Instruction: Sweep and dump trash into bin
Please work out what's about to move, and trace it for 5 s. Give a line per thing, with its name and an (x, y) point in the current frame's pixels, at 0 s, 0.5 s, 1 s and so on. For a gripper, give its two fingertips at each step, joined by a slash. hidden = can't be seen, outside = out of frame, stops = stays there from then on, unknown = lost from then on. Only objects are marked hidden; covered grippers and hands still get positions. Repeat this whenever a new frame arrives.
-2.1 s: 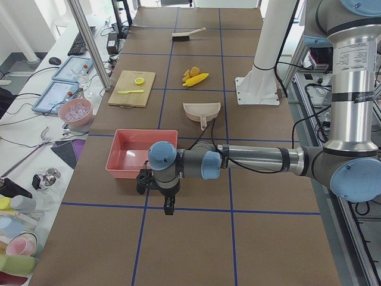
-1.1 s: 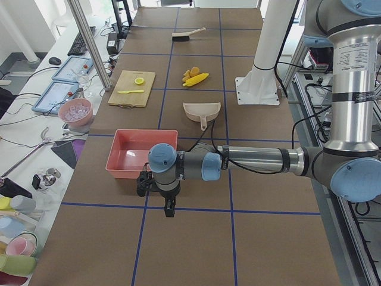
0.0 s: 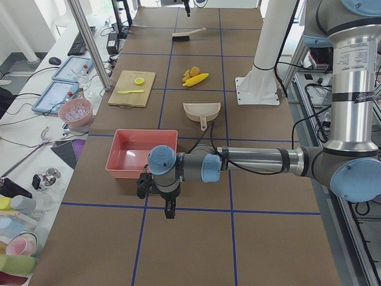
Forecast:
hand brush with black bristles: (186, 35) (186, 35) (186, 35) (186, 35) (186, 35) (186, 35) (181, 33) (178, 32) stops
robot's left gripper: (172, 214)/(174, 192) (171, 213)/(173, 192) (165, 210)/(169, 189) (153, 187)/(159, 167) (145, 151)/(153, 135) (153, 123)/(164, 111) (168, 108)/(181, 98) (183, 101)/(197, 93) (187, 102)/(203, 97) (192, 105)/(208, 103) (189, 114)/(204, 114)
robot's right gripper: (189, 17)/(187, 11) (192, 25)/(190, 19) (195, 28)/(194, 23) (197, 31)/(196, 26) (200, 34)/(199, 28) (200, 35)/(200, 32) (197, 34)/(196, 32) (193, 32)/(193, 30) (195, 30)/(195, 28) stops

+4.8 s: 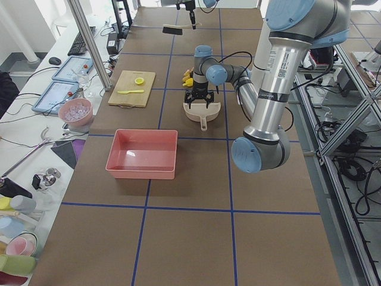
hand brush with black bristles: (178, 29) (183, 33) (187, 42) (191, 51) (194, 57) (198, 60) (202, 64) (202, 64) (203, 64) (204, 66) (204, 69)
robot's left gripper: (190, 108)/(206, 108) (189, 122)/(204, 123) (193, 123)/(209, 123) (195, 122)/(211, 121) (197, 118)/(212, 117) (198, 127)/(214, 125) (198, 128)/(213, 127) (199, 124)/(214, 122) (200, 124)/(215, 120) (198, 127)/(212, 123) (201, 127)/(208, 125)
robot's right gripper: (195, 30)/(195, 29) (200, 32)/(200, 32) (208, 48)/(207, 47) (210, 56)/(210, 55) (212, 57)/(211, 56) (216, 59)/(216, 59) (219, 62)/(219, 61) (220, 62)/(219, 61) stops

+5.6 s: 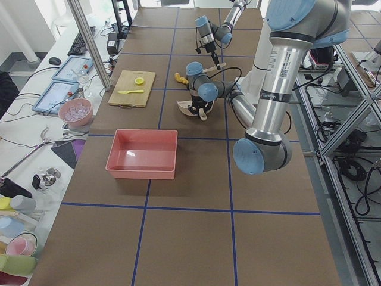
hand brush with black bristles: (205, 72) (203, 76) (200, 80) (199, 82) (195, 75) (191, 67) (187, 61) (187, 60) (188, 65) (190, 71) (191, 77)
beige dustpan: (196, 108) (193, 104) (190, 101) stops
yellow corn cob: (197, 85) (196, 88) (195, 91) (195, 93) stops
brown potato: (190, 82) (187, 85) (185, 89) (183, 92) stops
tan ginger root: (180, 78) (180, 78) (180, 79) (180, 79) (180, 79) (180, 79) (180, 79) (180, 79) (179, 81) (179, 84) (179, 87)
robot's left gripper: (199, 118)/(205, 116) (195, 112)/(200, 111) stops
robot's right gripper: (220, 69)/(220, 69) (220, 74)/(219, 73) (219, 78)/(219, 78) (219, 82)/(219, 82) (220, 82)/(219, 82) (215, 72)/(215, 71) (205, 61)/(205, 60) (204, 59)/(203, 58) (210, 65)/(209, 65) (209, 72)/(208, 71) (210, 76)/(209, 75)

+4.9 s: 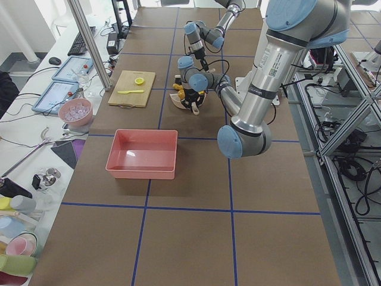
hand brush with black bristles: (191, 77) (192, 80) (192, 83) (192, 83) (191, 80) (191, 76) (195, 71) (199, 67) (206, 70) stops
robot's right gripper: (210, 76)/(209, 75) (211, 78)/(210, 77) (212, 84)/(212, 83) (213, 86)/(212, 85) (212, 84)/(212, 83) (208, 74)/(208, 73) (205, 65)/(204, 64) (217, 66)/(217, 65) (226, 67)/(225, 66) (226, 71)/(225, 70) (223, 68)/(222, 67)

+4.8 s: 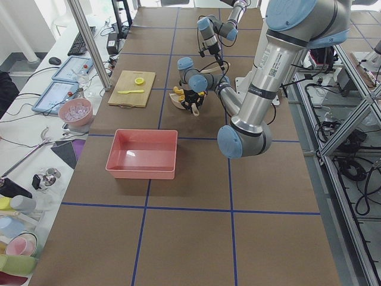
hand brush with black bristles: (206, 72) (202, 68) (203, 69) (207, 74) (206, 77) (201, 72) (194, 60) (187, 48) (177, 32) stops
robot's right gripper: (225, 70)/(224, 69) (219, 66)/(219, 65) (223, 70)/(223, 68) (225, 73)/(224, 71) (225, 76)/(224, 74) (224, 78)/(223, 76) (218, 71)/(218, 69) (205, 49)/(205, 48) (196, 34)/(195, 32) (194, 28)/(193, 26) (192, 29)/(191, 27)

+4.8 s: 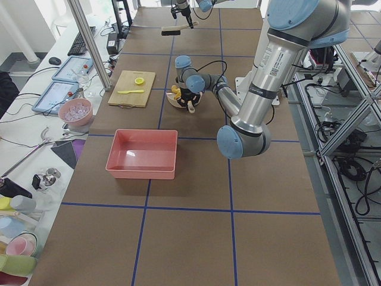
hand brush with black bristles: (176, 29) (178, 37) (180, 44) (182, 51) (185, 59) (187, 66) (187, 72) (183, 78) (182, 81) (182, 84) (182, 85)
robot's right gripper: (193, 28)/(192, 26) (191, 30)/(191, 28) (193, 38)/(192, 36) (200, 48)/(199, 46) (203, 57)/(202, 55) (206, 64)/(204, 63) (205, 70)/(204, 69) (202, 75)/(201, 73) (200, 80)/(198, 79) (201, 83)/(200, 81) (202, 83)/(201, 82)

